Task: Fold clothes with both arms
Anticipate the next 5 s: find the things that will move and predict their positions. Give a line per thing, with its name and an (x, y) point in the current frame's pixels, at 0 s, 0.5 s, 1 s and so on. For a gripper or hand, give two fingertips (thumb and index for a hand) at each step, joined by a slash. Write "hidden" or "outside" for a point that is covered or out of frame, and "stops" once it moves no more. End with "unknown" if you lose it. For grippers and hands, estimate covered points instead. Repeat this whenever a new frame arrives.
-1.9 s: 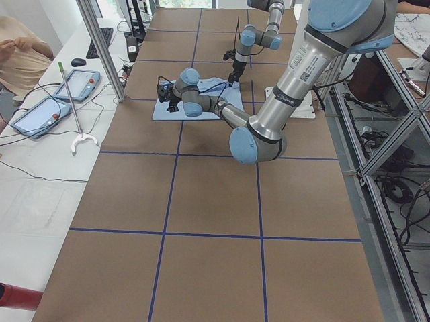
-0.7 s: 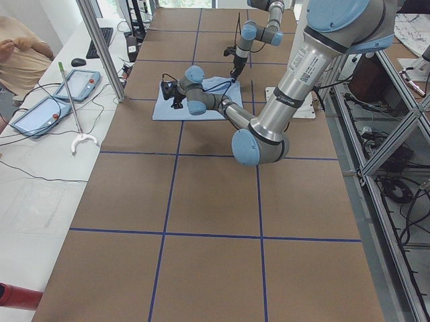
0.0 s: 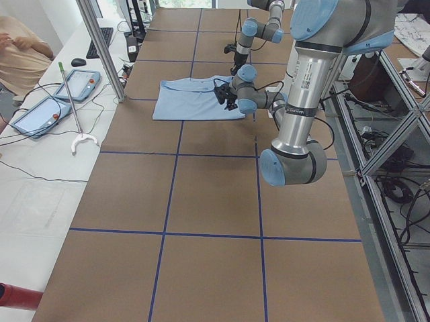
light blue shirt: (199, 100) (199, 100) (199, 100) (199, 100) (198, 98) (197, 97) (196, 96) (191, 98) (187, 99) stops
robot's left gripper: (226, 109)/(222, 100) (241, 117)/(237, 109) (242, 118)/(238, 112) (244, 116)/(244, 115) (247, 107)/(247, 107) (243, 83)/(243, 83) (215, 79)/(215, 79) (192, 89)/(192, 89) (167, 102)/(167, 102) (155, 114)/(154, 101) (167, 116)/(169, 100)
robot's right gripper: (233, 81)/(234, 80) (233, 80)/(233, 80) (233, 80)/(233, 80) (233, 80)/(233, 80) (235, 76)/(235, 76) (229, 63)/(229, 63) (203, 62)/(204, 62) (186, 69)/(187, 69) (168, 76)/(170, 76) (152, 64)/(161, 61) (161, 52)/(168, 47)

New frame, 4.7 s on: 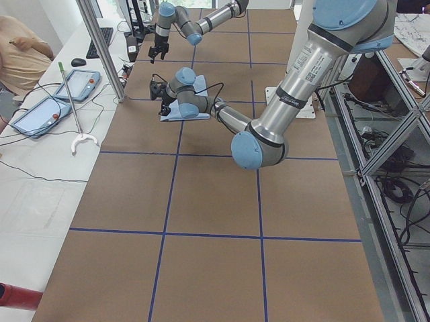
hand on the left: outside outside (12, 30)/(17, 34) (12, 30)/(17, 34) (12, 31)/(17, 34) (14, 32)/(19, 36) (19, 36)/(25, 40) (25, 41)/(32, 44) (32, 46)/(39, 50) (42, 53)/(48, 59) (51, 60)/(57, 68)
hand on the right: (15, 38)/(9, 42) (17, 37)/(12, 40) (19, 35)/(15, 38) (20, 35)/(15, 38) (20, 35)/(15, 38) (20, 36)/(15, 38) (20, 36)/(15, 38) (19, 36)/(14, 38) (24, 39)/(19, 41) (37, 46)/(33, 49) (50, 53)/(47, 57)
robot's left gripper: (160, 113)/(159, 98) (167, 120)/(170, 105) (156, 136)/(166, 121) (152, 173)/(166, 156) (184, 201)/(193, 179) (189, 206)/(198, 184) (191, 208)/(199, 187) (183, 203)/(194, 182) stops
robot's right gripper: (153, 63)/(162, 60) (166, 41)/(171, 37) (178, 9)/(180, 5) (194, 1)/outside (202, 2)/outside (205, 8)/(205, 2) (207, 12)/(207, 7) (207, 12)/(206, 7) (206, 12)/(205, 7) stops

